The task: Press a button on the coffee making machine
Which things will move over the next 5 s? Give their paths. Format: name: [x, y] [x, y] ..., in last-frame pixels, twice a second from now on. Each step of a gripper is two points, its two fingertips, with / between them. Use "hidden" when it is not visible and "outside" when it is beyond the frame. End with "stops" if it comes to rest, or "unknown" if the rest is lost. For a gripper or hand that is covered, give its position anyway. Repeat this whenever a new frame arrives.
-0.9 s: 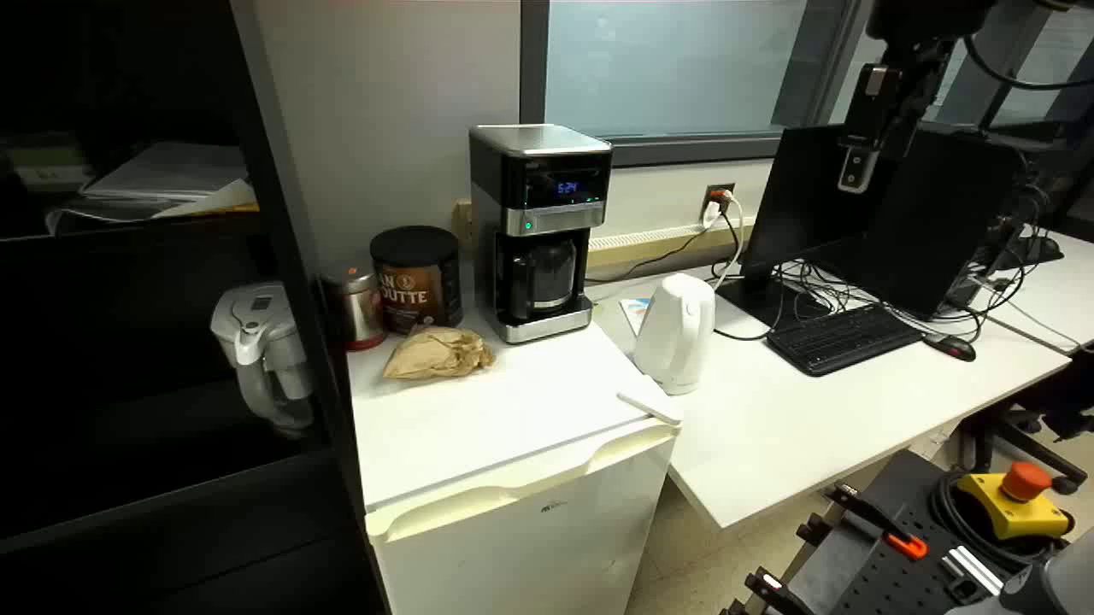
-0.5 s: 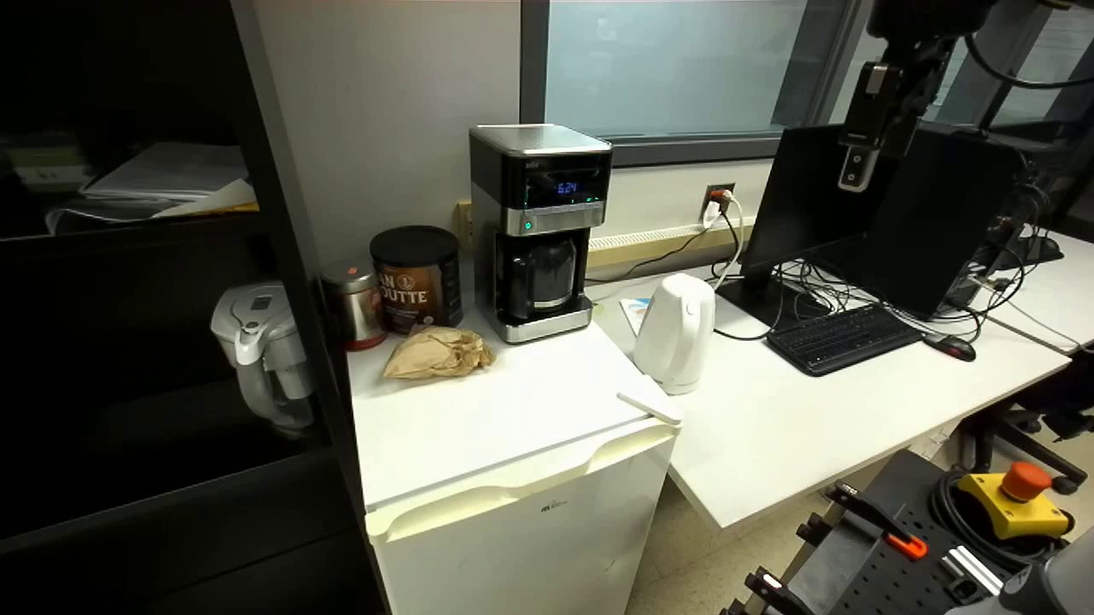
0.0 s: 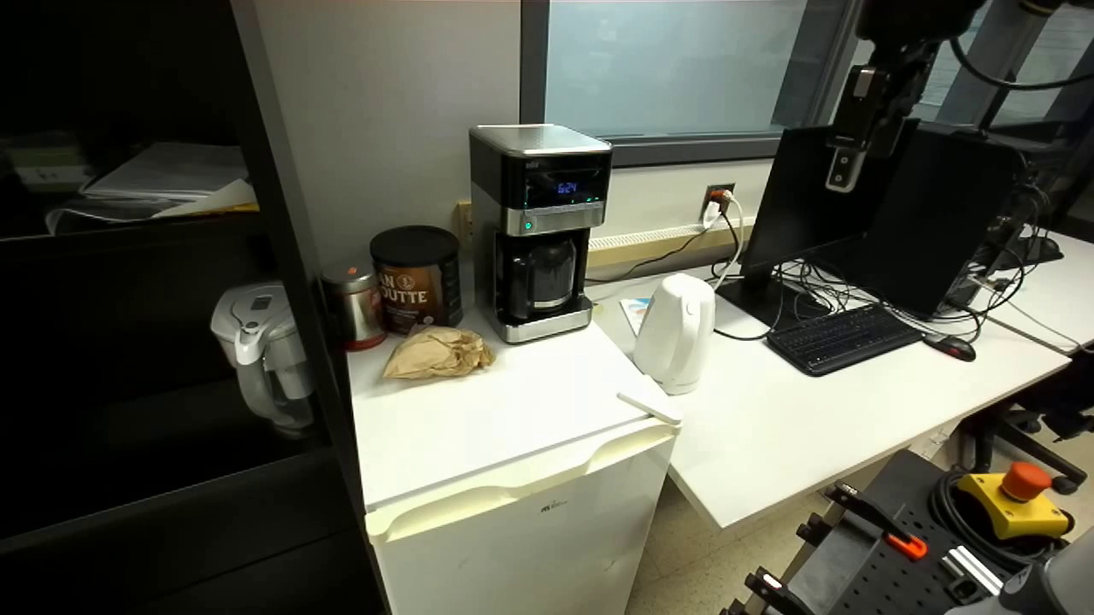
gripper: [875, 154]/[837, 186] [773, 161]/[744, 198] [696, 166]/[672, 209] [648, 185]/[635, 209] [625, 207]/[624, 208] [617, 206]/[616, 207] [602, 207]/[601, 208] [592, 208]/[591, 208] [591, 211]/[591, 212] [592, 207]/[592, 207] [622, 212]/[621, 213]

